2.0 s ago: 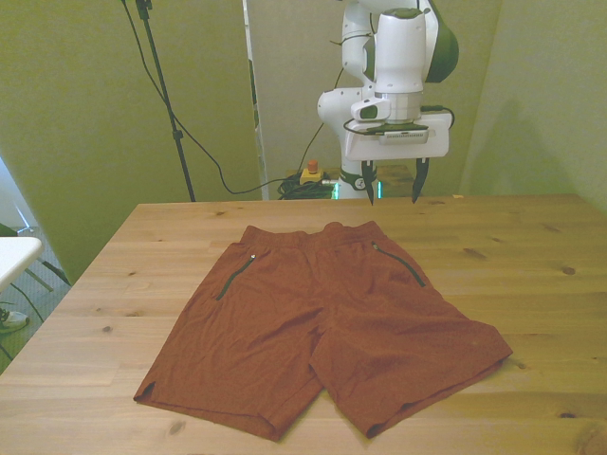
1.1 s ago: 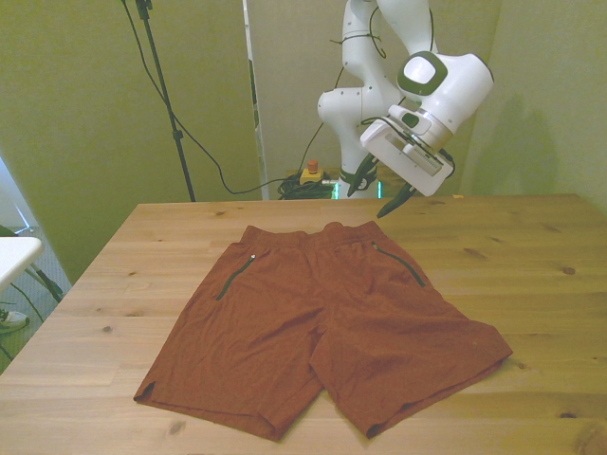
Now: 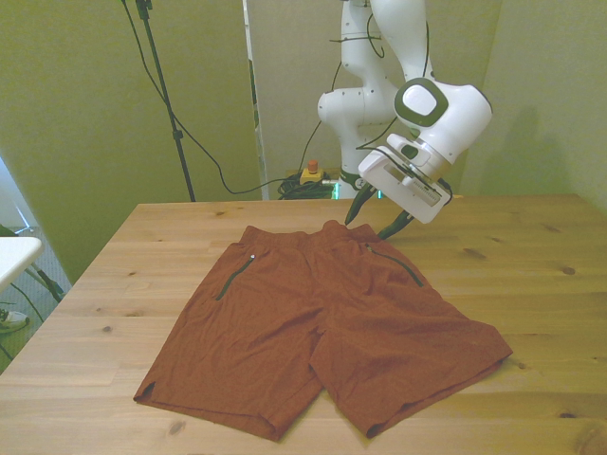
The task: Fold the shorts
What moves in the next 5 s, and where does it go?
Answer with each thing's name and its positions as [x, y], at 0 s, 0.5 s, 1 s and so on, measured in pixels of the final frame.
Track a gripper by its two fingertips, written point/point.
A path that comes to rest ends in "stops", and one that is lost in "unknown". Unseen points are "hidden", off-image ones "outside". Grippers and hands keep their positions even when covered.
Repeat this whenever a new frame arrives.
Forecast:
rust-orange shorts: [318, 334] [318, 334] [318, 334] [322, 334] [325, 334] [324, 330] [306, 324] [294, 322] stops
gripper: [349, 223]/[376, 241] [356, 231]/[376, 244] [369, 239]/[378, 245] [387, 244]/[387, 244] [397, 227]/[397, 227] [368, 200]/[368, 200] [291, 191]/[291, 191] [257, 220]/[257, 220] [248, 235]/[253, 235] [238, 234]/[257, 236] [239, 219]/[270, 222]

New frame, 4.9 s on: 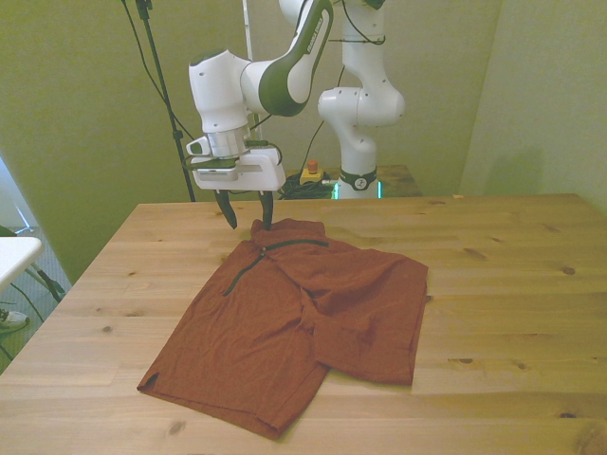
rust-orange shorts: [292, 324] [292, 324] [292, 324] [292, 324] [292, 324] [292, 324] [292, 324] [292, 324] [292, 324] [284, 325] [267, 329]
gripper: [236, 224]/[266, 227] [275, 191]/[314, 200] [355, 215]/[385, 231] [378, 226]/[403, 240] [380, 249]/[406, 259] [373, 260]/[400, 271] [369, 264]/[393, 273] [374, 269]/[387, 274] [381, 272]/[382, 273] [368, 263]/[368, 263] [275, 244]/[275, 244]

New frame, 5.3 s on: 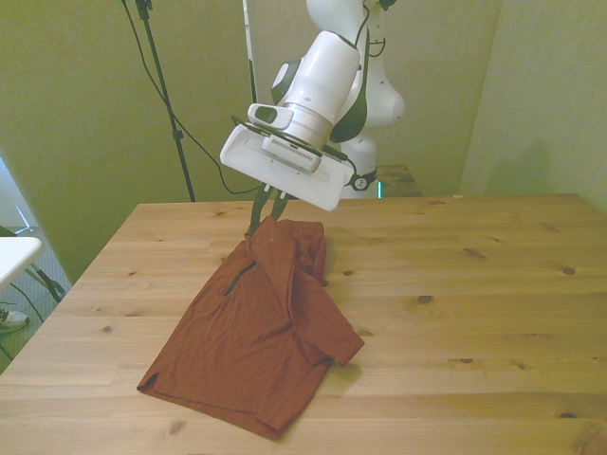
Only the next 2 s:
rust-orange shorts: [255, 331] [246, 329] [223, 326] [215, 332] [215, 334]
gripper: [248, 241]/[248, 241] [203, 251]/[203, 251] [146, 253]/[146, 253] [128, 252]/[135, 254] [198, 228]/[223, 232]

